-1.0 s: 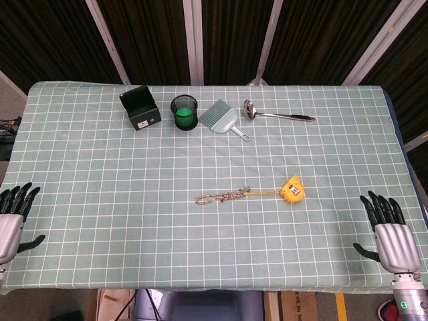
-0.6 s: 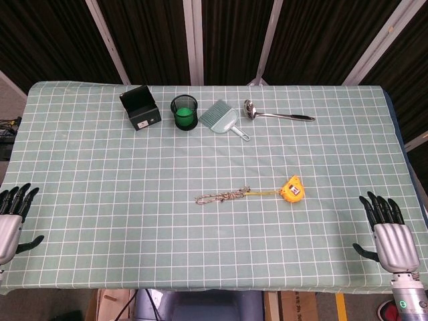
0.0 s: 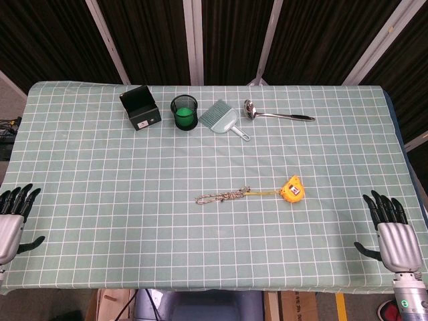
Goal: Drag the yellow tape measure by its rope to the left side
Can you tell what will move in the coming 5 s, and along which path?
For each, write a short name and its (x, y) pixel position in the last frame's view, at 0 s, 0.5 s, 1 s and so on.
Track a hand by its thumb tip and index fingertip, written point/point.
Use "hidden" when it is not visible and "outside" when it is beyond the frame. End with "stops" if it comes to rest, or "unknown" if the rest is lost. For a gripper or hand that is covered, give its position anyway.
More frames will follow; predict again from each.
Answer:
yellow tape measure: (292, 190) (292, 190) (292, 190) (292, 190) (292, 190) (292, 190) (292, 190) (292, 190) (287, 190) (260, 190) (213, 189)
braided rope: (223, 196) (223, 196) (223, 196) (223, 196) (223, 196) (223, 196) (223, 196) (224, 196) (218, 194) (191, 185) (143, 179)
left robot hand: (45, 237)/(41, 189) (70, 220)/(74, 176) (124, 191)/(130, 173) (164, 190)/(171, 179) (186, 201)/(192, 193) (195, 206)/(200, 199) (198, 204)/(201, 201) (198, 203)/(200, 201) (189, 197)/(191, 195) (161, 185)/(163, 182) (110, 178)/(111, 175)
right robot hand: (354, 243)/(363, 195) (353, 241)/(364, 193) (355, 239)/(370, 192) stops

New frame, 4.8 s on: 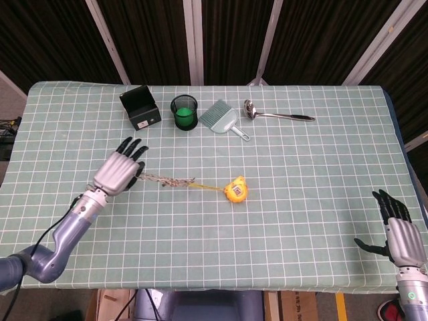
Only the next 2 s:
yellow tape measure: (236, 190) (179, 189) (128, 188) (124, 189) (124, 189)
braided rope: (167, 180) (106, 178) (49, 178) (58, 195) (58, 195)
left robot hand: (136, 179)/(137, 176) (72, 176)/(73, 173) (14, 176)/(13, 173) (14, 197)/(16, 151) (38, 226)/(27, 177)

